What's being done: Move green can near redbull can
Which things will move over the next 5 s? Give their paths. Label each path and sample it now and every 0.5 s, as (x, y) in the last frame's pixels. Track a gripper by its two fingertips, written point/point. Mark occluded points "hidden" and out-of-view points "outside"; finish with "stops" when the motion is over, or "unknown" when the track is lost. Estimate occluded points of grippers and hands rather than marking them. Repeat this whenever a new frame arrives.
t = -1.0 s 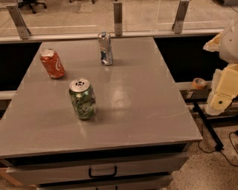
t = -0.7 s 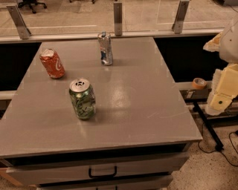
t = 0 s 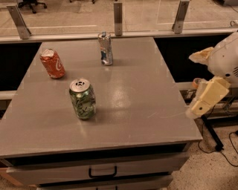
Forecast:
green soda can: (83, 99) (83, 99) (83, 99) (83, 99) (83, 99) (83, 99) (83, 99) (77, 98) (84, 89) (103, 73) (110, 63)
robot gripper: (190, 58)/(189, 115) (157, 58)/(158, 117) (124, 59)/(127, 118) (118, 61)/(118, 120) (113, 72)/(102, 127) (104, 75)/(86, 125) (87, 76)/(69, 119) (77, 81)/(63, 109) (86, 75)/(73, 95) (104, 60)/(91, 77) (112, 51)/(99, 65)

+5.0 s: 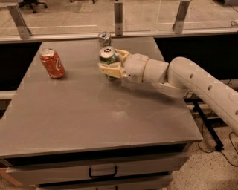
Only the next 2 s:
green soda can: (110, 63) (114, 56) (115, 58) (116, 60) (117, 60)
robot gripper: (112, 51)/(99, 65) (117, 45)/(103, 58) (120, 49)/(104, 60) (126, 53)/(104, 66) (138, 51)/(106, 75)

